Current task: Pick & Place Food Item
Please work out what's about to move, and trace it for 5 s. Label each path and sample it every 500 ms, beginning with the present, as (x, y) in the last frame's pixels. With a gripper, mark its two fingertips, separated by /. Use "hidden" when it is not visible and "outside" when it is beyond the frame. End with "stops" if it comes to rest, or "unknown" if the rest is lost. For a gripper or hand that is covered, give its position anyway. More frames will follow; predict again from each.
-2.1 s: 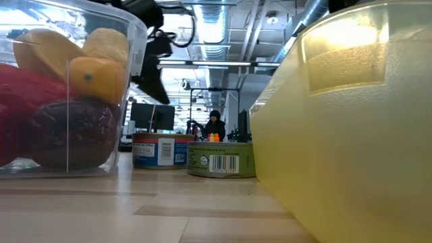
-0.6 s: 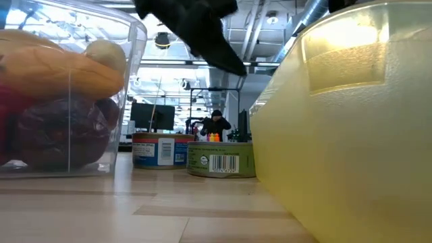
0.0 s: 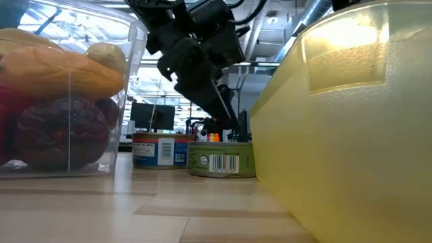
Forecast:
green tuna can: (222, 159) (222, 159) (222, 155) (226, 155) (228, 155) (228, 155) (234, 156) (224, 155) (225, 135) (228, 120) (228, 114)
blue and red tuna can: (163, 151) (163, 151) (163, 151) (163, 151) (163, 151) (163, 151) (163, 151) (160, 151) (156, 151) stops
robot's left gripper: (237, 127)/(226, 119) (230, 149)/(219, 142) (229, 146)/(228, 146) (231, 125)/(231, 125) (224, 127)/(224, 127) (229, 131)/(227, 130) (231, 148)/(227, 146) (228, 151)/(228, 151) (228, 108)/(228, 108) (230, 88)/(230, 88) (228, 81)/(228, 81)
robot's right gripper: outside outside outside outside (298, 28)/(295, 32) (297, 30)/(293, 34) (297, 31)/(293, 35) (298, 33)/(294, 37) (297, 33)/(293, 37) (272, 82)/(275, 90) (241, 93)/(249, 107)

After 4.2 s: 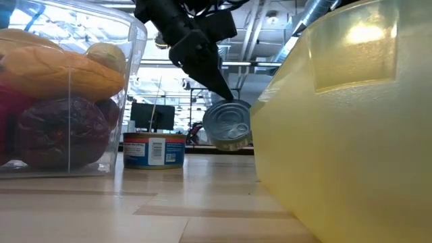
green tuna can: (228, 125) (228, 118) (228, 111) (227, 106) hidden hidden hidden hidden hidden hidden hidden
clear plastic bin of toy food: (65, 89) (65, 89) (65, 89) (65, 89) (65, 89) (65, 89) (64, 89) (63, 89) (60, 89) (55, 89) (50, 89)
robot's left gripper: (230, 96)/(230, 96) (229, 84)/(229, 84) (229, 80)/(229, 80) (234, 75)/(234, 75) (219, 32)/(219, 32) (206, 44)/(206, 43) (212, 74)/(209, 73) (208, 97)/(206, 97) (210, 91)/(207, 90) (196, 109)/(196, 109) (170, 124)/(170, 124)
robot's right gripper: (295, 35)/(292, 40) (258, 94)/(263, 104) (238, 91)/(244, 105) (230, 98)/(232, 105) (237, 84)/(236, 92) (311, 30)/(303, 47) (419, 24)/(392, 57) (426, 39)/(381, 96) (368, 36)/(340, 80) (334, 39)/(322, 61) (338, 48)/(324, 63)

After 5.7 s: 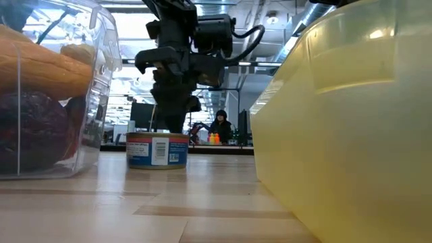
blue and red tuna can: (157, 151) (215, 150) (215, 150) (221, 150) (220, 148) (220, 113) (217, 94) (213, 81) (217, 76) (222, 73) (228, 67)
robot's left gripper: (173, 145)/(173, 145) (218, 120)/(218, 120) (217, 124)/(211, 126) (216, 146)/(211, 154) (219, 140)/(219, 140) (221, 94)/(221, 94) (212, 65)/(212, 65) (206, 58)/(206, 58) (207, 57)/(207, 57) (214, 50)/(214, 50) (218, 48)/(218, 48)
robot's right gripper: (336, 50)/(324, 63) (326, 52)/(316, 63) (319, 51)/(309, 61) (314, 53)/(305, 62) (309, 53)/(302, 61) (296, 57)/(291, 57) (271, 65)/(265, 57) (245, 88)/(245, 58) (232, 76)/(231, 46) (226, 79)/(225, 51) (228, 72)/(227, 55)

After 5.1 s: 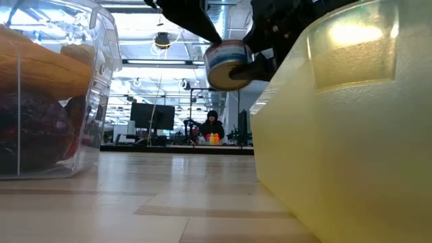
blue and red tuna can: (229, 65) (251, 36) (299, 12) (351, 1) hidden hidden hidden hidden hidden hidden hidden
robot's left gripper: (217, 43)/(217, 43) outside (185, 8)/(183, 3) (185, 7)/(183, 2) (185, 7)/(183, 3) outside outside outside (104, 14)/(96, 7) (107, 2)/outside (98, 5)/outside
robot's right gripper: (230, 69)/(229, 52) (238, 43)/(237, 26) outside outside outside outside outside outside outside outside outside

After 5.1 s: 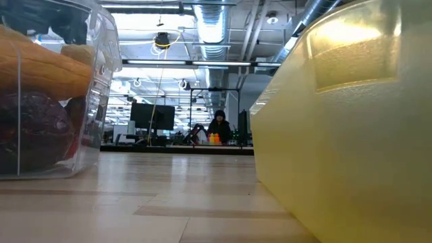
robot's left gripper: (96, 6)/outside (104, 25)/(95, 16) (119, 43)/(113, 36) (113, 39)/(106, 32) (116, 44)/(111, 39) (118, 49)/(113, 44) (121, 61)/(117, 56) (115, 56)/(107, 50) (93, 26)/(80, 15) (111, 38)/(104, 31) (112, 48)/(106, 43)
robot's right gripper: outside outside (365, 3)/(333, 21) (388, 7)/(351, 25) (361, 30)/(339, 43) (361, 35)/(338, 49) stops

